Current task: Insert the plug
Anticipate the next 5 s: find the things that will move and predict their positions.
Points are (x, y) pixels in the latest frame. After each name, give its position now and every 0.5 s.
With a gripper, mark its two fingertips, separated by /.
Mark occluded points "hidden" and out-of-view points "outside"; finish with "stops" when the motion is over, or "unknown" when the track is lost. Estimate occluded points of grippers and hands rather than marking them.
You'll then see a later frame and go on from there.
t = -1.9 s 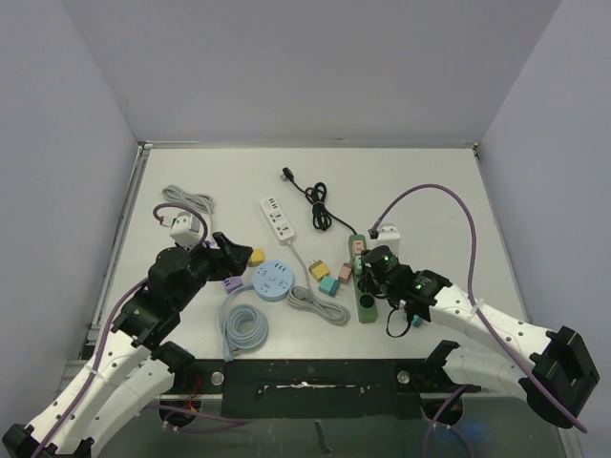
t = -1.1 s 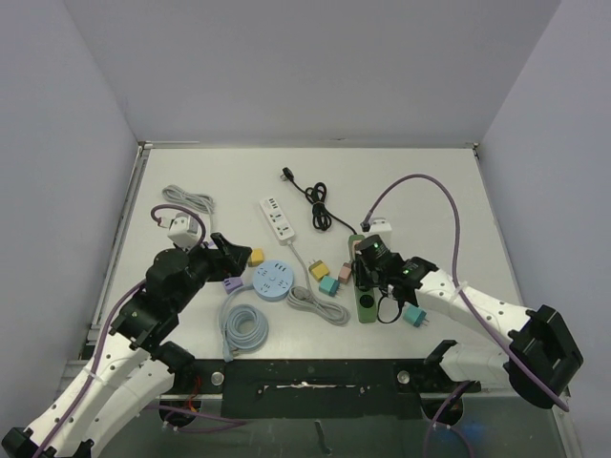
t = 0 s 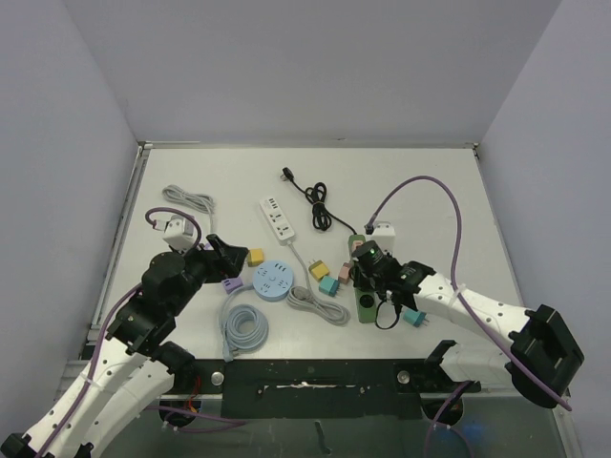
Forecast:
robot's left gripper: (225, 251)/(246, 249) (224, 251)/(246, 249) (220, 258)/(241, 255) (216, 260)/(237, 258) stops

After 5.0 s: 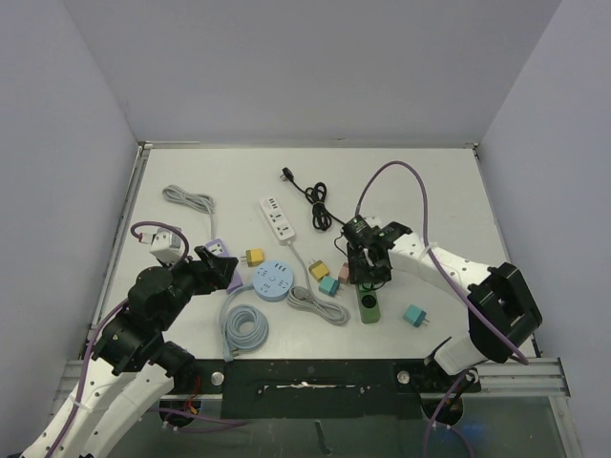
teal plug: (414, 316) (414, 316) (414, 316) (414, 316) (414, 316) (412, 316) hidden (361, 262) (330, 250) (315, 246) (310, 244)
robot's left gripper: (215, 261)/(236, 258) (214, 261)/(236, 258) (214, 261)/(235, 258) (214, 261)/(236, 258) (220, 263)/(241, 260) (224, 264)/(246, 262) (232, 265)/(252, 264) (250, 257)/(268, 259) (289, 229)/(301, 253) (315, 232)/(320, 260) (314, 239)/(318, 253)
robot's right gripper: (358, 284)/(372, 283) (361, 286)/(368, 286) (359, 290)/(366, 290) (356, 268)/(380, 270) (400, 288)/(424, 303) (404, 307)/(425, 323) (400, 305)/(413, 315) (359, 260)/(372, 265) (322, 256)/(327, 257) (312, 251)/(314, 252) (310, 245)/(321, 245)

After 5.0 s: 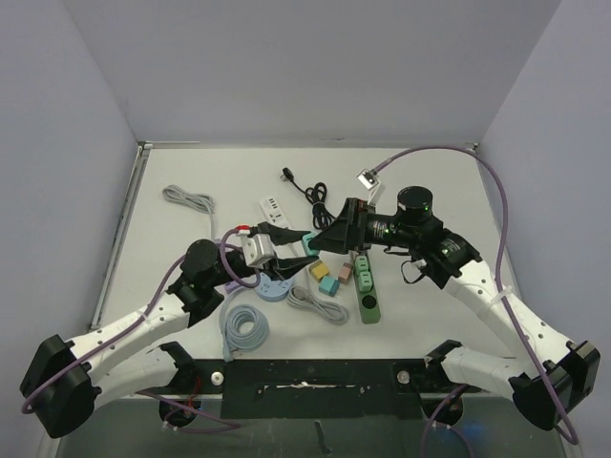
teal plug: (310, 244) (305, 262) (304, 269) (321, 267) (355, 287) (369, 300) (369, 300) (369, 300) (369, 300) hidden hidden
robot's left gripper: (314, 240)/(318, 254) (306, 262)/(311, 273) (306, 265)/(311, 276) (296, 252)/(311, 273) (239, 251)/(263, 255) (221, 268)/(246, 271) (226, 271)/(250, 275) stops
robot's right gripper: (310, 244)/(322, 243) (301, 260)/(315, 256) (301, 268)/(310, 266) (311, 264)/(317, 263) (361, 282)/(368, 282) (372, 298)/(379, 298) (368, 295)/(375, 295) stops

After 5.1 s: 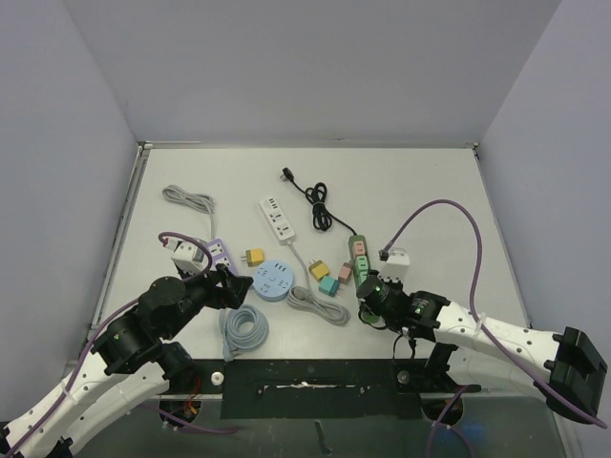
green power strip: (364, 279) (363, 278) (363, 278) (363, 278) (363, 278) (363, 278) (363, 278) (363, 278) (363, 278) (373, 268) (392, 264)
teal plug: hidden hidden hidden hidden (368, 300) (368, 300) (368, 300) (368, 300) (368, 300) (376, 289) (393, 282)
robot's right gripper: (365, 297)/(372, 298) (361, 296)/(369, 296) (358, 301)/(378, 303) (364, 299)/(372, 300) (363, 304)/(371, 305) (361, 305)/(370, 305) (360, 300)/(377, 302) (362, 300)/(370, 300) (362, 303)/(370, 303) (372, 288)/(380, 289) (382, 274)/(404, 277)

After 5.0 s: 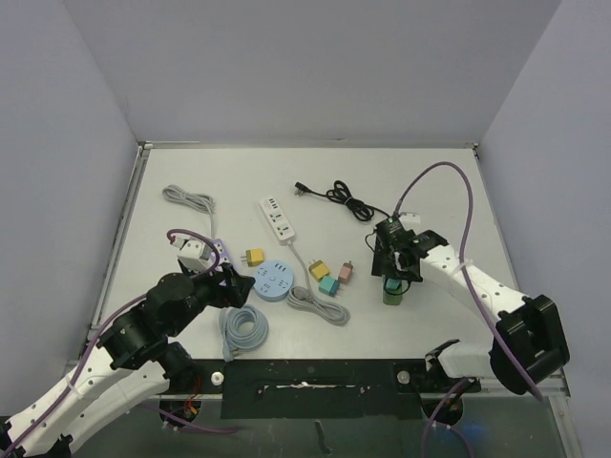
pink plug: (345, 273) (345, 273) (345, 273) (341, 270) (326, 241) (304, 226) (299, 227) (301, 235) (298, 260) (297, 269) (296, 271)
robot's left gripper: (230, 273)/(254, 278) (233, 274)/(258, 279) (240, 275)/(264, 279) (245, 277)/(268, 280) (254, 267)/(273, 265) (283, 244)/(292, 244) (292, 234)/(295, 237) (296, 235)/(298, 237) (298, 249)/(300, 252) (298, 255)/(300, 258) (297, 257)/(298, 260)
robot's right gripper: (381, 274)/(404, 277) (354, 251)/(378, 252) (337, 263)/(352, 266) (338, 267)/(345, 269) (328, 240)/(334, 242) (303, 215)/(307, 215) (297, 227)/(299, 226) (297, 231)/(301, 229) (297, 254)/(303, 246) (299, 268)/(303, 258) (294, 279)/(294, 274)

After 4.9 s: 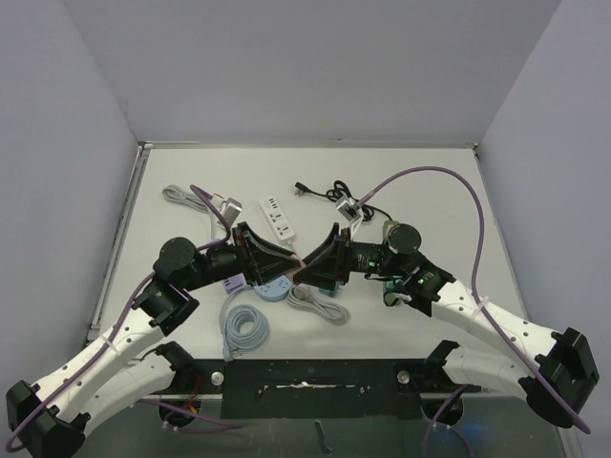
pink plug: (296, 270) (296, 272) (295, 277) (278, 266) (265, 267) hidden hidden hidden hidden hidden hidden
round blue power socket: (273, 280) (273, 280) (273, 280) (273, 280) (273, 280) (273, 280) (273, 280) (287, 278) (298, 273) (303, 267) (305, 265)
yellow plug: hidden hidden hidden (319, 270) (319, 270) (319, 270) (319, 270) (321, 269) (327, 266) (334, 264) (335, 263)
robot's left gripper: (298, 257)/(299, 260) (289, 256)/(296, 269) (294, 274)/(297, 279) (287, 269)/(291, 273) (260, 260)/(266, 261) (261, 268)/(267, 271) (261, 264)/(267, 268) (271, 262)/(277, 265) (287, 259)/(293, 262) (293, 255)/(299, 258) (293, 255)/(300, 257)
robot's right gripper: (294, 277)/(295, 269) (294, 283)/(294, 277) (294, 290)/(294, 285) (303, 286)/(307, 270) (324, 273)/(339, 264) (325, 277)/(341, 268) (328, 278)/(343, 269) (330, 279)/(346, 271) (332, 277)/(348, 269) (335, 277)/(352, 270) (339, 273)/(357, 267)

